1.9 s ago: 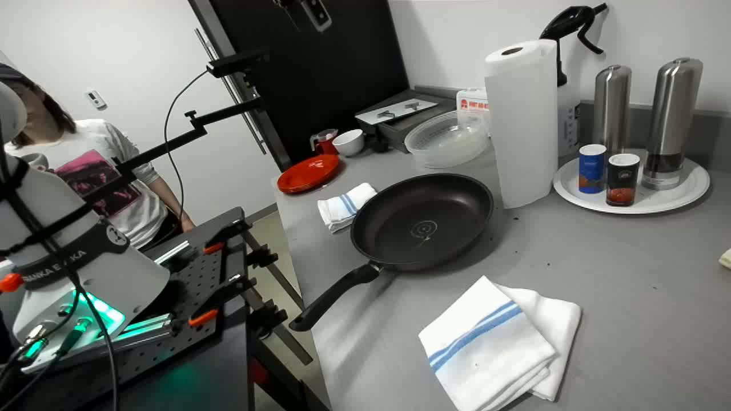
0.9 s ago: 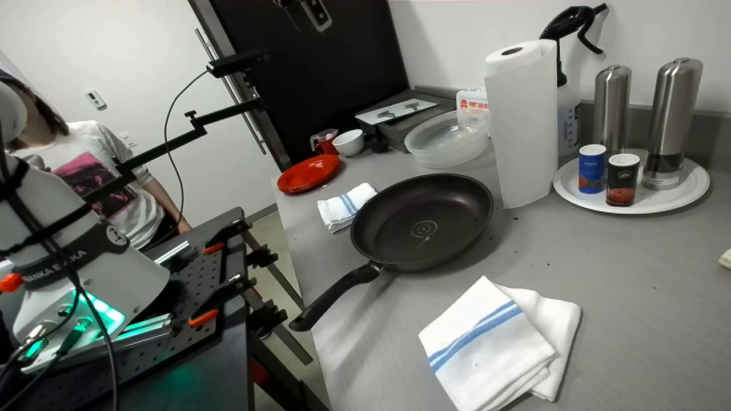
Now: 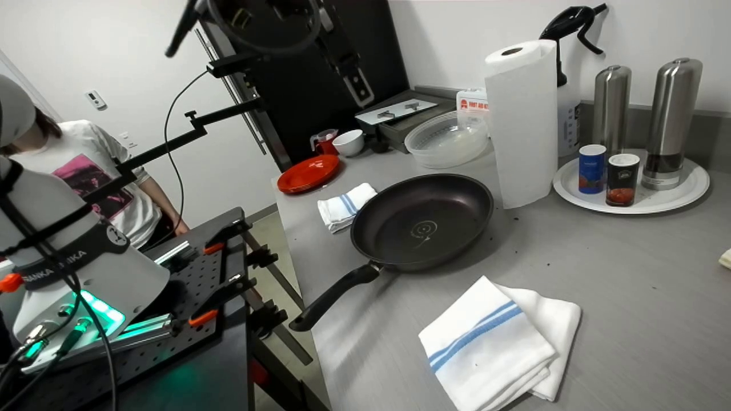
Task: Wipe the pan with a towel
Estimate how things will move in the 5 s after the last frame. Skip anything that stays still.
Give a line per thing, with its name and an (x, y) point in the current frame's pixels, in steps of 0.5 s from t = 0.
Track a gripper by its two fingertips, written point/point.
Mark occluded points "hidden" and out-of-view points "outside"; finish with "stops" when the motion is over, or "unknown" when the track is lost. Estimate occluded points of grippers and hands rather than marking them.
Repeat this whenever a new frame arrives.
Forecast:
white towel with blue stripe: (500, 342) (500, 342) (500, 342) (500, 342) (500, 342) (500, 342) (500, 342) (500, 342) (501, 344) (505, 349) (513, 352)
gripper: (370, 102)/(358, 92) (422, 176)/(411, 152) (475, 223)/(457, 188) (502, 287)/(479, 239) (498, 330)/(474, 275) (481, 336)/(461, 285) (497, 347)/(475, 296) (513, 357)/(488, 305) (512, 367)/(493, 325) (508, 355)/(502, 342) (506, 348)/(505, 347)

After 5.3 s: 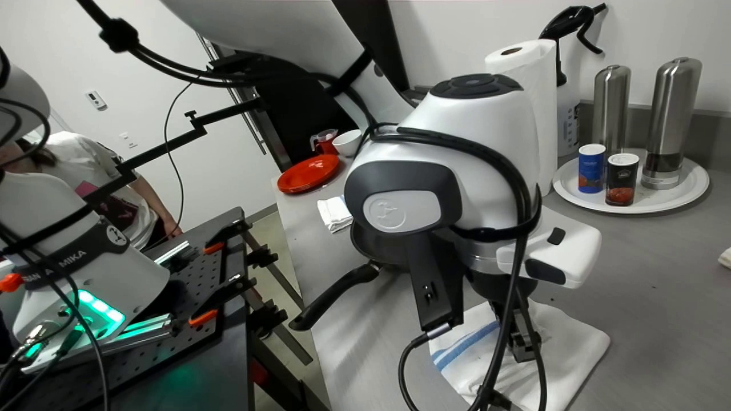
white towel with blue stripe: (519, 353) (520, 352) (520, 352) (526, 333) (544, 275) (545, 203) (501, 131) (459, 116) (449, 131) (439, 147) (437, 161)
gripper: (516, 353)/(507, 335) (526, 356)/(509, 323) (521, 345)/(517, 337) (519, 342)/(515, 334) (554, 271)/(549, 264) (572, 139)/(564, 136) (515, 54)/(508, 53) (450, 65)/(445, 65) (413, 97)/(409, 96) (420, 99)/(416, 99) (436, 110)/(432, 110)

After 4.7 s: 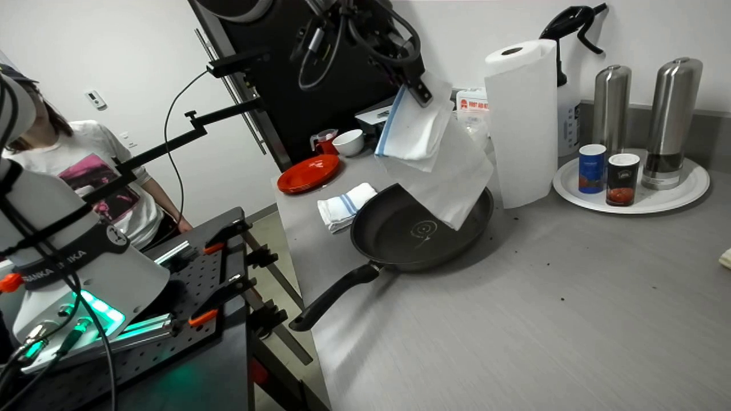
white towel with blue stripe: (434, 154) (436, 168) (423, 188) (414, 205) (412, 217) (421, 228) (433, 234) (439, 235) (445, 236) (441, 234) (427, 228)
gripper: (429, 102)/(425, 102) (435, 119)/(431, 119) (427, 145)/(424, 145) (420, 169)/(417, 168) (418, 191)/(414, 190) (432, 213)/(429, 212) (453, 222)/(450, 220) (467, 227)/(464, 226) (474, 234)/(470, 232) (470, 237)/(467, 235) (449, 238)/(446, 236)

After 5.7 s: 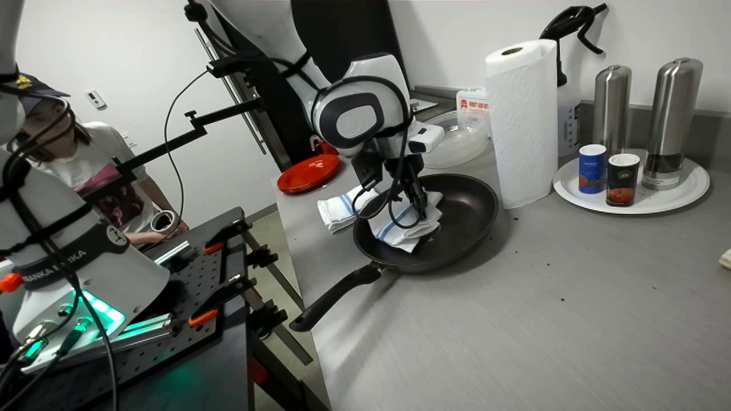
white towel with blue stripe: (405, 220) (394, 211) (389, 205) (395, 199) (423, 187) (473, 172) (534, 160) (583, 155) (605, 169) (594, 221) (582, 274)
gripper: (423, 218)/(421, 216) (413, 215)/(412, 212) (403, 207)/(402, 204) (406, 194)/(405, 191) (431, 176)/(429, 173) (491, 151)/(488, 148) (548, 104)/(542, 104) (610, 66)/(600, 69) (636, 84)/(624, 87) (631, 174)/(620, 173) (630, 226)/(619, 223)

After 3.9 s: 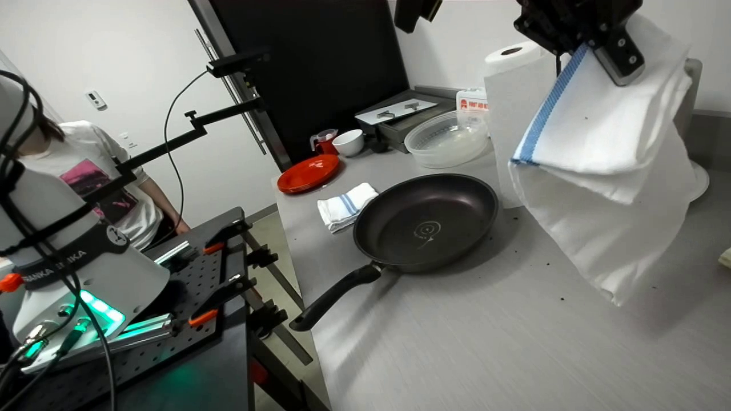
white towel with blue stripe: (607, 162) (595, 214) (584, 267) (546, 308) (509, 305) (500, 308) (508, 319) (521, 331) (527, 339) stops
gripper: (636, 76)/(624, 79) (632, 162)/(621, 162) (633, 222)/(622, 219) (559, 240)/(552, 237) (497, 249)/(493, 245) (491, 261)/(488, 256) (505, 287)/(502, 282) (526, 310)/(522, 305) (535, 319)/(530, 314) (544, 328)/(531, 312) (566, 274)/(531, 245)

